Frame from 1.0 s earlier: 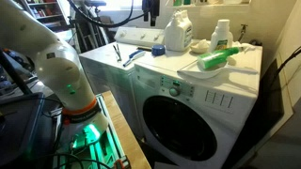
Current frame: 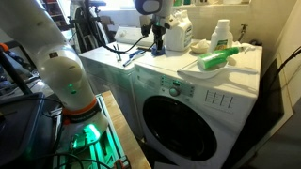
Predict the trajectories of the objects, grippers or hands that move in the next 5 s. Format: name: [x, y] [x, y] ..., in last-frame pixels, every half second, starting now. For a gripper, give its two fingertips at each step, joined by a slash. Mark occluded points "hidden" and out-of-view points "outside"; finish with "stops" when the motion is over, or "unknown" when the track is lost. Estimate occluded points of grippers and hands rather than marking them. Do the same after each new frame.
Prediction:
blue plastic cap: [158, 50] [158, 50] [158, 50] [158, 50] [158, 50] [157, 50] [157, 48] [159, 50] [161, 52] [164, 52] [167, 50]
gripper: [157, 53]/[155, 44] [154, 58]/[154, 48] [155, 58]/[155, 49] [155, 58]/[155, 52] [155, 56]/[155, 54] [156, 56]/[156, 55] [155, 51]/[155, 51] [158, 51]/[158, 50] [159, 48]/[159, 48] [162, 46]/[162, 47] [165, 41]/[165, 41]

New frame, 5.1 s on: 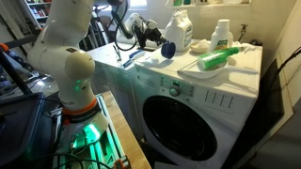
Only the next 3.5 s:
gripper: [165, 40]/[165, 41] [165, 37]/[165, 37] [164, 39]/[164, 40] [163, 38]/[164, 40] [161, 34]/[161, 43] [160, 36]/[159, 49] [167, 32]/[162, 44] [166, 36]/[159, 45]

